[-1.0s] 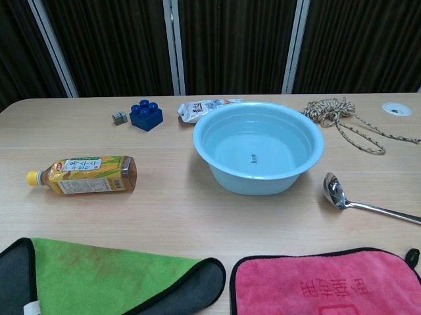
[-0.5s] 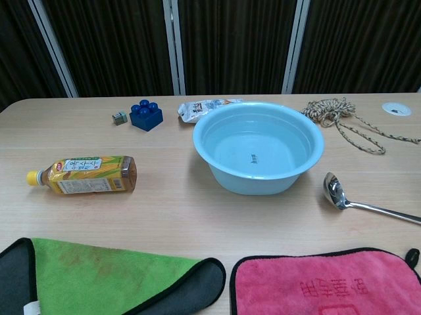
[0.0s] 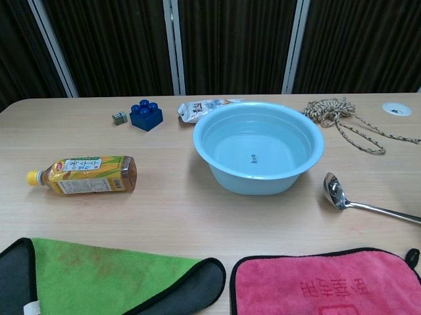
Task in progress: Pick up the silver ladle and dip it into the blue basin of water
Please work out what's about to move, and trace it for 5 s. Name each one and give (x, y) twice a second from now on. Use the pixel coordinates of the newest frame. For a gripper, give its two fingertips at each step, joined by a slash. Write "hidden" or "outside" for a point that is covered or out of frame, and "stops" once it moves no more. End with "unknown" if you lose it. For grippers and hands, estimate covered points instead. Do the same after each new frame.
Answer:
silver ladle: (385, 209) (385, 209) (385, 209) (385, 209) (385, 209) (385, 209) (390, 213) (397, 215) (404, 214) (412, 217) (416, 200)
orange-tipped gripper: outside (412, 198)/(420, 223) (399, 199)/(420, 225) (389, 201)/(408, 226) (391, 206)/(406, 225) (388, 208)/(397, 220) (391, 211)/(395, 219) (401, 210)/(406, 219) (412, 205)/(417, 214) outside outside

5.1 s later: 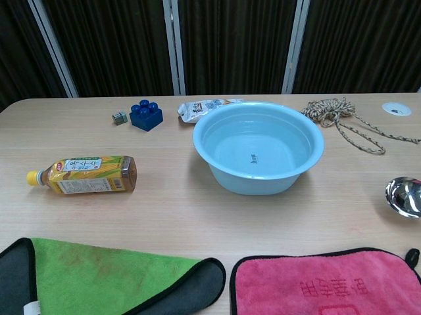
silver ladle: (417, 195) (419, 167) (417, 146) (395, 134) (363, 120) (336, 118) (316, 138) (299, 150) (287, 151) (290, 139) (294, 125)
blue basin of water: (258, 147) (258, 147) (258, 147) (258, 147) (258, 147) (258, 147) (255, 147) (241, 149) (233, 152) stops
orange-tipped gripper: outside outside outside (403, 112)/(410, 119) (380, 106)/(387, 113) (345, 110)/(352, 117) (318, 135)/(324, 142) (304, 148)/(310, 156) (296, 149)/(303, 157) (301, 134)/(307, 142) (307, 117)/(313, 125)

